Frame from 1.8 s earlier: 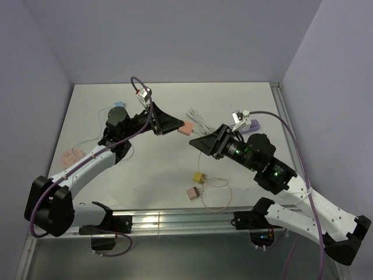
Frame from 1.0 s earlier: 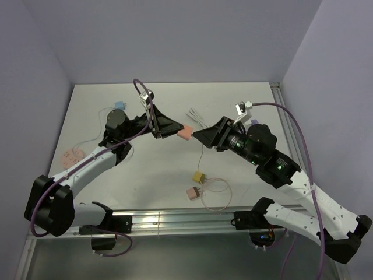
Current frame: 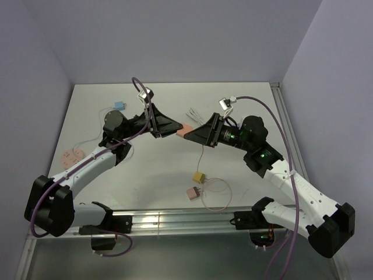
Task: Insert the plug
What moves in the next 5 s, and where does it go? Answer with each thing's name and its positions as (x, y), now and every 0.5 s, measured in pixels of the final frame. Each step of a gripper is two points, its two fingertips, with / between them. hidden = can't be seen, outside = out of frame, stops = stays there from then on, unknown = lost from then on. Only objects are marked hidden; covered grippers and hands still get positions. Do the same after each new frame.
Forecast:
salmon charger plug: (185, 131) (183, 130) (189, 123) (207, 118) (227, 117) (233, 117) (234, 120) (234, 122) stops
robot's left gripper: (183, 127)/(182, 126) (182, 127)/(181, 125) (174, 131)/(178, 122) (144, 120)/(155, 114) (145, 124)/(157, 118) (147, 126)/(159, 121) (148, 128)/(160, 122) stops
robot's right gripper: (184, 135)/(188, 136) (184, 133)/(185, 134) (188, 126)/(190, 129) (207, 116)/(211, 120) (226, 115)/(230, 120) (233, 115)/(234, 120) (231, 121)/(233, 126) (233, 121)/(234, 126) stops

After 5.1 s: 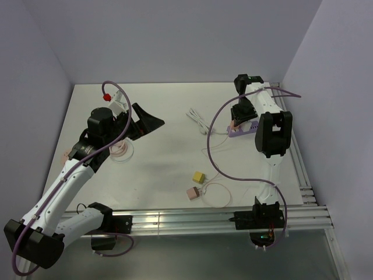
round pink power strip: (73, 159) (73, 159) (73, 159) (73, 159) hidden (73, 159) hidden (73, 159) (73, 159) (81, 157) (115, 154)
coiled pink cord: (118, 147) (118, 147) (118, 147) (118, 147) (118, 147) (118, 147) (118, 147) (118, 147) (117, 148) (129, 147) (160, 145)
robot's left gripper: (151, 128)/(163, 122) (151, 128)/(163, 122) (151, 129)/(163, 123) (148, 130)/(160, 124) (116, 132)/(131, 119) (93, 149)/(101, 131) (125, 143)/(136, 134) (122, 134)/(131, 131) (120, 143)/(128, 141) (134, 142)/(134, 142) (170, 142)/(170, 142)
robot's right gripper: (234, 123)/(236, 127) (234, 123)/(236, 127) (233, 120)/(240, 133) (230, 109)/(241, 123) (199, 106)/(219, 113) (176, 139)/(193, 139) (177, 143)/(194, 142) (181, 147)/(198, 145) (182, 147)/(199, 145) (183, 147)/(201, 145) (189, 147)/(207, 147)

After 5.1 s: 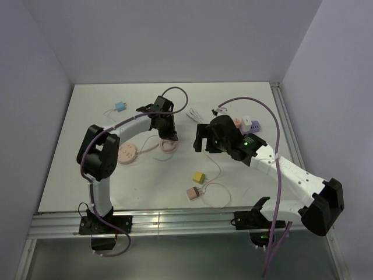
yellow plug adapter: (199, 177) (199, 177) (199, 177) (199, 177) (199, 177) (198, 177) (189, 160) (174, 132) (164, 122) (160, 121) (164, 124)
robot's left gripper: (176, 140)/(177, 139) (160, 131)/(178, 127) (130, 121)/(150, 115) (133, 129)/(151, 124) (129, 130)/(148, 126) (129, 131)/(148, 127) (131, 137)/(148, 134) (143, 136)/(157, 137) (152, 127)/(166, 130) (155, 121)/(164, 122) (159, 123)/(163, 124)
robot's right gripper: (195, 145)/(213, 145) (194, 153)/(213, 151) (186, 164)/(201, 162) (186, 176)/(203, 176) (191, 178)/(208, 180) (192, 179)/(206, 180) (182, 169)/(196, 171) (169, 125)/(178, 134) (157, 120)/(166, 130) (155, 120)/(164, 131) (149, 121)/(164, 132)

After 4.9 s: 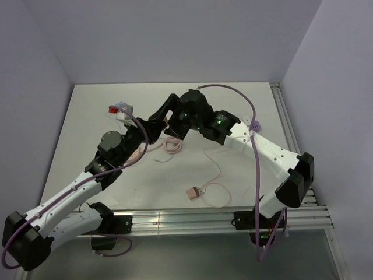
yellow plug adapter: (164, 122) (162, 137) (163, 151) (165, 165) (165, 166) (164, 165) (163, 156) (153, 144) (137, 142) (127, 142) (131, 141)
robot's left gripper: (160, 121)/(164, 122) (161, 137)/(164, 139) (166, 159)/(166, 162) (165, 164)/(165, 168) (165, 164)/(165, 168) (164, 166)/(164, 170) (154, 147)/(162, 159) (95, 133)/(117, 128) (94, 138)/(115, 132) stops
robot's right gripper: (150, 119)/(164, 131) (167, 132)/(183, 132) (177, 156)/(182, 147) (171, 168)/(172, 159) (167, 168)/(166, 161) (165, 168)/(164, 164) (164, 160)/(166, 156) (155, 139)/(160, 136) (131, 145)/(136, 142) (125, 144)/(130, 141) (129, 142)/(134, 139)

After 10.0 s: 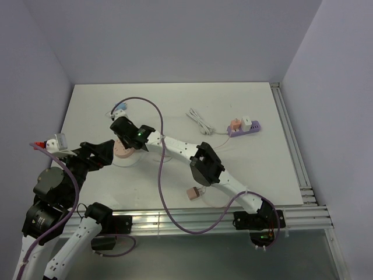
pink-brown plug adapter: (193, 193) (193, 193) (193, 193) (193, 193) (193, 193) (193, 193) (193, 193) (193, 192) (190, 178) (182, 145) (170, 139)
round pink power strip: (124, 148) (124, 145) (142, 150) stops
coiled pink cord: (170, 146) (170, 147) (185, 151) stops
robot's left gripper: (92, 144)/(112, 139) (93, 145)/(112, 140) (94, 148)/(113, 142) (94, 149)/(113, 143) (95, 149)/(113, 143) (97, 149)/(115, 143) (101, 148)/(119, 143) (104, 152)/(120, 146) (115, 154)/(130, 150) (139, 152)/(151, 151) (149, 138)/(161, 145)
robot's right gripper: (130, 146)/(134, 143) (129, 143)/(133, 140) (150, 148)/(154, 145) (147, 147)/(152, 144) (147, 144)/(152, 141) (164, 150)/(181, 140) (186, 183)/(203, 173) (185, 196)/(197, 188) (176, 177)/(186, 173) (181, 135)/(189, 140) (169, 130)/(175, 138)

